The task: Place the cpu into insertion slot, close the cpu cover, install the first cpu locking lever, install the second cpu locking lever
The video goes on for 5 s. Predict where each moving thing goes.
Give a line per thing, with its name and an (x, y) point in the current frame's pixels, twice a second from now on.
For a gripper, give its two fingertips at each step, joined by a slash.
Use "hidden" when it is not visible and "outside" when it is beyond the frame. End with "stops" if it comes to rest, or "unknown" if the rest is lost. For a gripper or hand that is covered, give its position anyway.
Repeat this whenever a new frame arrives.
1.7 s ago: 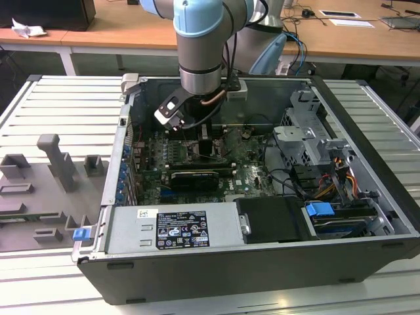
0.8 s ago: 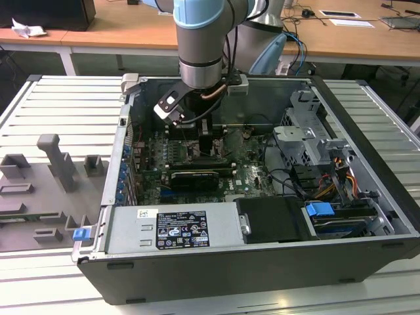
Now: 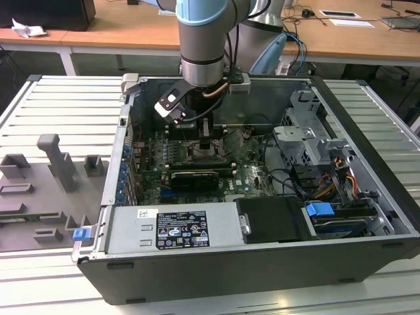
gripper: (205, 152)/(204, 148) (205, 149)/(204, 149) (205, 148)/(205, 148) (205, 147)/(205, 147) (205, 147)/(205, 146) (205, 145)/(205, 145) (205, 144)/(205, 144) (205, 143)/(205, 143) stops

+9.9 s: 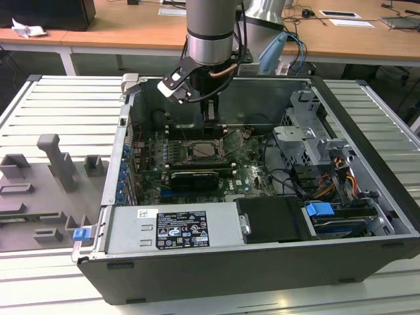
gripper: (208, 135)/(208, 135) (209, 135)/(208, 134) (210, 134)/(210, 134) (212, 134)/(212, 134) (214, 134)/(214, 134) (216, 134)/(216, 134) (218, 134)/(218, 134) (219, 134)/(219, 134) (221, 134)/(221, 134) stops

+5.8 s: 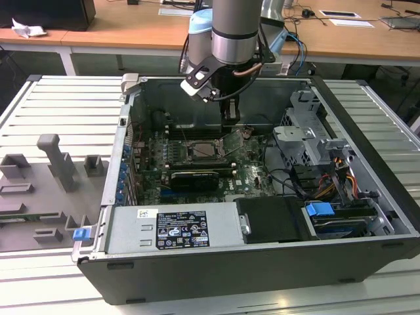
gripper: (225, 134)/(225, 134) (226, 134)/(226, 134) (228, 134)/(228, 134) (229, 134)/(229, 134) (230, 132)/(230, 132) (234, 132)/(234, 131) (236, 132)/(236, 131) (239, 132)/(239, 131) (240, 131)/(240, 131) (242, 131)/(242, 131) (244, 131)/(244, 131)

